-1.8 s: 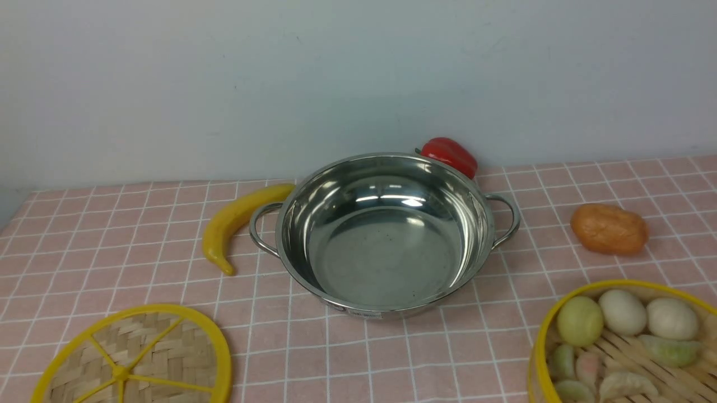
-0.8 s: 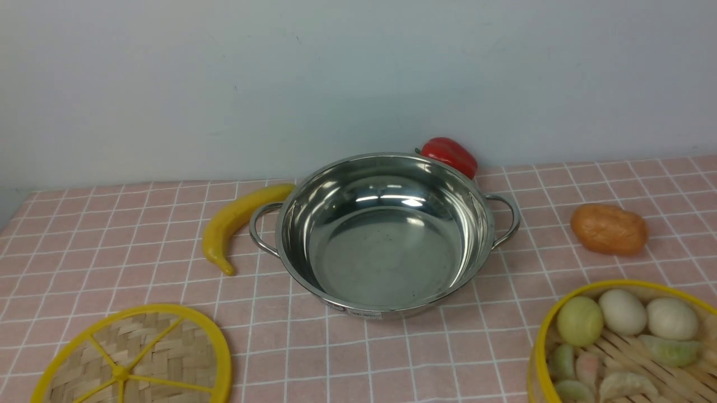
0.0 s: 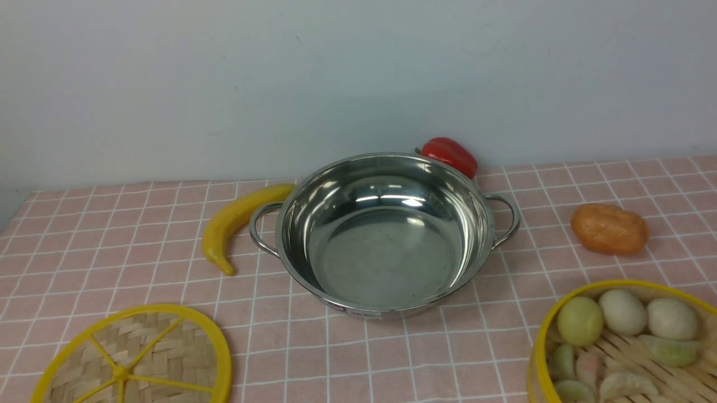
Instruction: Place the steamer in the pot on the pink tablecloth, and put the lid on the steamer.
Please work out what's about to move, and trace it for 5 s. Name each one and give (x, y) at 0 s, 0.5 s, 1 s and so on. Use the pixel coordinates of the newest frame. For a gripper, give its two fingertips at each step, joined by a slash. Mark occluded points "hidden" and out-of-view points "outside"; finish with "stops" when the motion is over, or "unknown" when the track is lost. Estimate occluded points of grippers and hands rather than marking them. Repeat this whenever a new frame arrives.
bamboo steamer with dumplings: (636, 369) (636, 369) (636, 369) (636, 369) (636, 369) (636, 369) (636, 369) (636, 365) (610, 315) (508, 235) (421, 234)
robot's right gripper: outside outside outside outside outside outside outside outside (600, 376)/(606, 365) (475, 245)/(478, 232) (374, 265)/(375, 255)

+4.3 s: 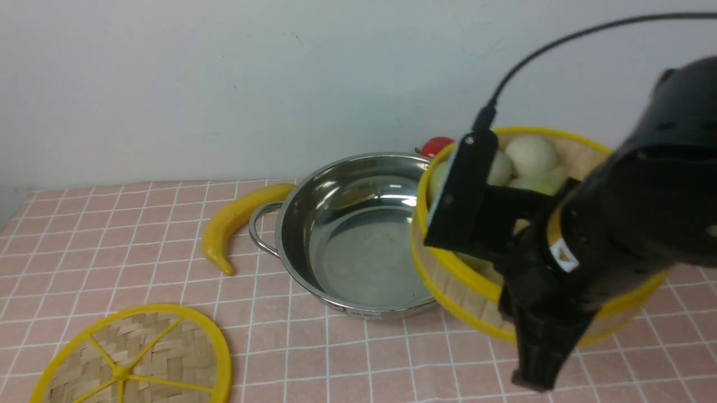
bamboo steamer with dumplings: (542, 236) (456, 234) (387, 233) (391, 233) stops
robot's right gripper: (522, 314)/(526, 301) (384, 246)/(385, 235) (382, 297)/(383, 287) (372, 307)/(377, 287) (345, 259)/(355, 229) (242, 136)/(243, 135) (217, 104)/(218, 104) (338, 209)/(341, 207) (643, 263)/(651, 261) outside outside

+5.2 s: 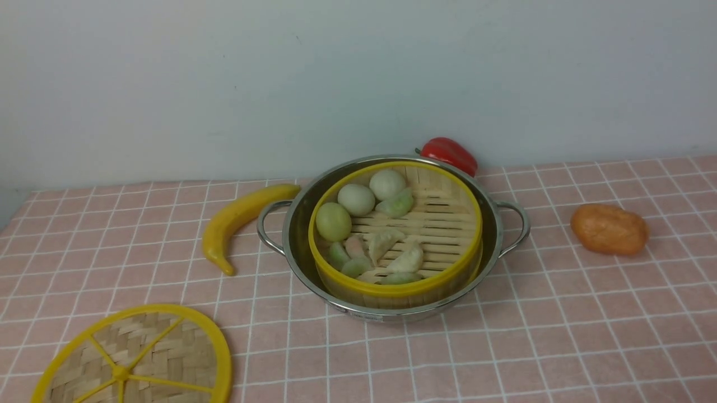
yellow-rimmed woven lid: (129, 380) (129, 380) (129, 380) (129, 380) (129, 380) (129, 380) (129, 380) (130, 378) (139, 351) (143, 338) (143, 338)
robot's left gripper: outside outside outside outside outside/(27, 373) (50, 378)/(81, 378) (95, 367)/(120, 367) (113, 387)/(124, 387) (98, 295)/(99, 295) (97, 288)/(107, 290) (116, 311)/(147, 316)

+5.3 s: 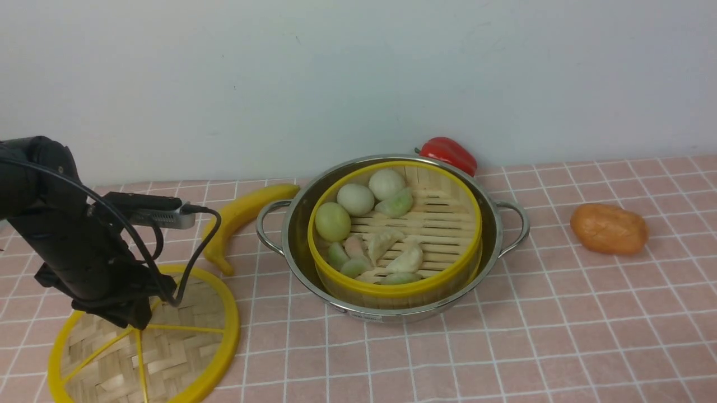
yellow-rimmed woven lid: (143, 338) (143, 338) (143, 338) (143, 338) (143, 338) (152, 309) (177, 220) (233, 169) (352, 191) (390, 198) (385, 212)
robot's left gripper: (129, 318)/(145, 320) (121, 322)/(144, 326) (134, 320)/(134, 320) (127, 319)/(138, 321) (117, 319)/(146, 323) (128, 327)/(139, 328) (86, 257)/(99, 260) (230, 104)/(239, 111) (359, 178)/(361, 188) (376, 175)/(377, 186) (374, 182)/(375, 192)

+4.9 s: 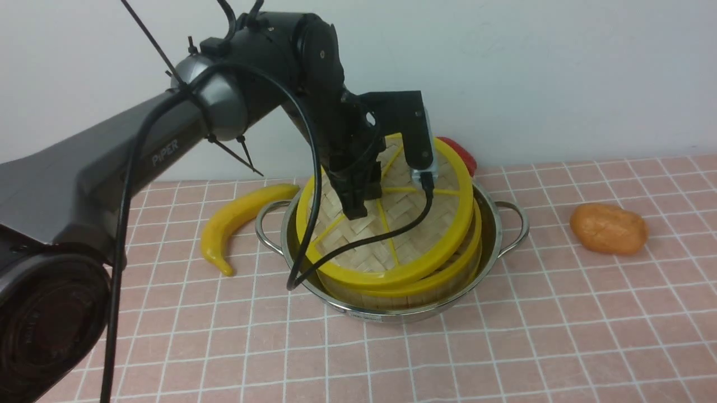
yellow-rimmed woven lid: (384, 210) (389, 221) (392, 223) (397, 218) (401, 214) (403, 205) (404, 201) (408, 191) (401, 207) (399, 215) (400, 215)
robot's left gripper: (373, 183)/(374, 193) (384, 187)/(384, 197) (387, 195)/(387, 205) (399, 191)/(398, 202) (395, 184)/(395, 194) (400, 178)/(400, 189) (399, 172)/(399, 182) (398, 163)/(400, 173) (390, 170)/(393, 180) (392, 184)/(393, 194) (392, 185)/(394, 195)

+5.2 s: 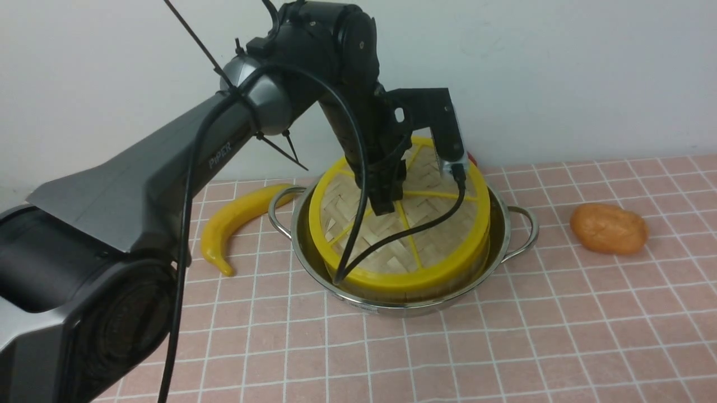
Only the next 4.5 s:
robot's left gripper: (393, 185)/(395, 195) (400, 179)/(401, 189) (399, 182)/(400, 192) (395, 170)/(399, 194) (349, 69)/(358, 86) outside (284, 39)/(287, 42) (82, 321)/(93, 323) outside outside

